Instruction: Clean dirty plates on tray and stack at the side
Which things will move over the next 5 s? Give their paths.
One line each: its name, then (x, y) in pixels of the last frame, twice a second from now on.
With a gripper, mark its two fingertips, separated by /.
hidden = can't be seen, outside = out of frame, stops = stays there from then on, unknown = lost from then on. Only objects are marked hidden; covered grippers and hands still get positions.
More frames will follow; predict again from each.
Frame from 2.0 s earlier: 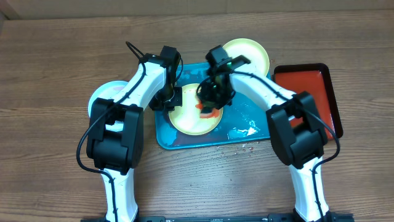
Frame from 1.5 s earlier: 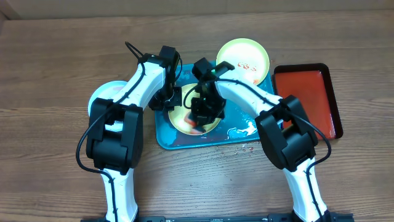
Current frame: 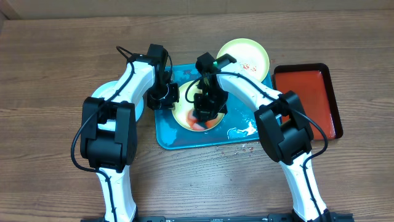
yellow plate: (198, 106) (199, 102) (197, 104) (197, 104) (197, 101) (195, 103) (193, 105) (191, 104) (183, 97) (176, 85) (168, 73)
red sponge with dark scourer: (199, 120) (214, 101) (189, 102) (208, 107) (210, 98) (193, 108) (206, 101) (237, 78) (266, 72) (270, 72) (274, 72)
robot's left gripper: (173, 108)/(173, 108) (174, 108)/(174, 108) (172, 108)/(172, 108) (171, 109)/(172, 109) (173, 108)/(173, 108) (170, 109)/(170, 109) (170, 109)/(170, 109) (162, 104)/(162, 104) (160, 89)/(160, 89) (157, 73)/(157, 73) (152, 67)/(152, 67)
robot's right gripper: (203, 122)/(203, 122) (216, 96)/(216, 96) (185, 102)/(185, 102) (201, 119)/(201, 119) (212, 88)/(212, 88) (187, 114)/(187, 114) (202, 102)/(202, 102) (247, 79)/(247, 79) (270, 71)/(270, 71) (275, 71)/(275, 71) (280, 69)/(280, 69)

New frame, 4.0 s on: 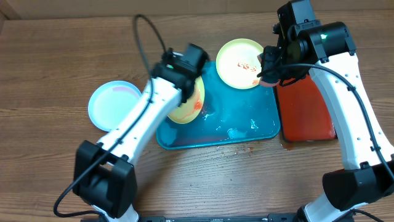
yellow plate: (183, 97) (176, 85) (168, 73) (163, 69) (160, 77) (158, 86) (141, 91) (118, 94) (115, 100) (115, 104) (116, 105)
red sponge with dark scourer: (266, 72) (270, 72) (274, 72) stops
robot's left gripper: (160, 89)/(160, 89) (157, 73)/(157, 73) (152, 67)/(152, 67) (153, 68)/(153, 68) (155, 89)/(155, 89) (139, 92)/(139, 92) (98, 98)/(98, 98) (98, 112)/(98, 112) (99, 120)/(99, 120) (95, 131)/(105, 120) (123, 91)/(149, 83)
robot's right gripper: (270, 71)/(270, 71) (275, 71)/(275, 71) (280, 69)/(280, 69) stops

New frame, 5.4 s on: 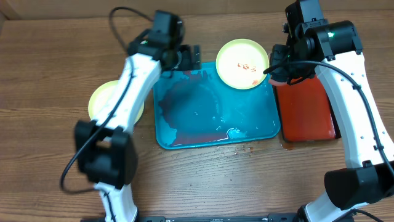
yellow plate: (243, 64) (243, 64) (232, 74) (219, 87) (212, 97) (216, 104) (219, 109) (220, 110) (221, 108) (222, 104) (221, 103)
red sponge with dark scourer: (277, 72) (277, 73) (267, 74) (255, 75) (240, 84) (236, 99) (230, 111) (220, 116) (225, 113) (234, 104) (218, 106)
robot's left gripper: (173, 62)/(201, 59) (205, 75)/(226, 71) (216, 74)/(217, 73) (197, 90)/(197, 90) (185, 103)/(186, 103) (192, 111)/(192, 111) (194, 112)/(195, 112) (196, 110)/(196, 110) (196, 109)/(196, 109) stops
robot's right gripper: (280, 70)/(280, 70) (281, 71)/(281, 71) (281, 71)/(281, 71) (271, 68)/(271, 68) (234, 88)/(234, 88) (229, 104)/(229, 104) (240, 111)/(240, 111) (214, 116)/(214, 116) (232, 114)/(232, 114) (236, 96)/(236, 96) (213, 107)/(213, 107)

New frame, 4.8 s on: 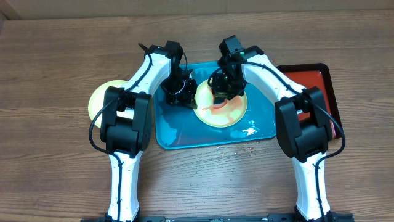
yellow plate: (220, 102) (221, 104) (223, 99) (223, 100) (222, 102) (222, 101) (221, 99) (220, 99) (221, 102) (214, 100) (203, 93)
red sponge with dark scourer: (219, 99) (216, 117) (238, 104) (231, 108) (224, 113) (221, 110) (223, 98) (215, 99) (218, 112) (234, 101) (254, 83)
robot's left gripper: (196, 107)/(196, 107) (197, 107)/(197, 107) (198, 106)/(198, 106) (196, 105)/(196, 105) (196, 106)/(196, 106) (197, 106)/(198, 106) (198, 106)/(198, 106) (197, 106)/(197, 106) (196, 106)/(197, 106) (193, 104)/(193, 104) (173, 90)/(174, 90)
robot's right gripper: (216, 97)/(216, 97) (220, 118)/(220, 118) (244, 97)/(244, 97) (226, 97)/(226, 97) (205, 111)/(206, 111) (236, 111)/(236, 111) (234, 86)/(234, 86) (208, 98)/(208, 98) (216, 114)/(216, 114) (242, 102)/(242, 102) (264, 71)/(264, 71)

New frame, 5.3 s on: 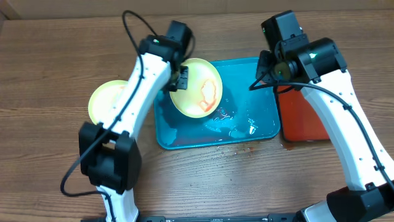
yellow plate: (196, 88) (188, 86) (189, 77) (190, 73) (186, 77) (173, 82) (149, 97) (103, 98) (109, 101) (117, 104) (119, 105)
red sponge with dark scourer: (270, 73) (293, 73) stops
robot's left gripper: (170, 86)/(170, 86) (169, 88)/(169, 88) (172, 82)/(172, 82) (172, 82)/(172, 82) (179, 82)/(179, 82) (146, 85)/(146, 85) (124, 107)/(124, 107) (86, 122)/(87, 122) (98, 126)/(98, 126) (102, 134)/(110, 124) (94, 124)/(108, 112)
robot's right gripper: (274, 71)/(274, 71) (302, 69)/(303, 69) (304, 69)/(304, 69) (304, 69)/(304, 69) (304, 70)/(304, 70) (303, 70)/(304, 70) stops

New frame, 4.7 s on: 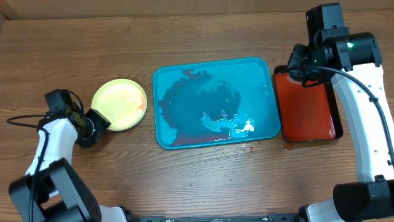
red sponge with dark scourer: (296, 74) (296, 74) (315, 75) (302, 96) (300, 97) (299, 98) stops
robot's left gripper: (97, 135)/(107, 123) (110, 114)/(132, 104) (156, 103)/(187, 106) (160, 106)/(189, 109) (161, 112)/(190, 115) stops
robot's right gripper: (301, 69)/(301, 69) (300, 70)/(301, 70) (316, 73)/(317, 74) (301, 97)/(303, 97) (294, 103)/(305, 104) (301, 69)/(336, 72) (297, 123)/(331, 125) (308, 102)/(345, 101) (286, 104)/(324, 90) (269, 129)/(301, 115) (268, 133)/(299, 122)

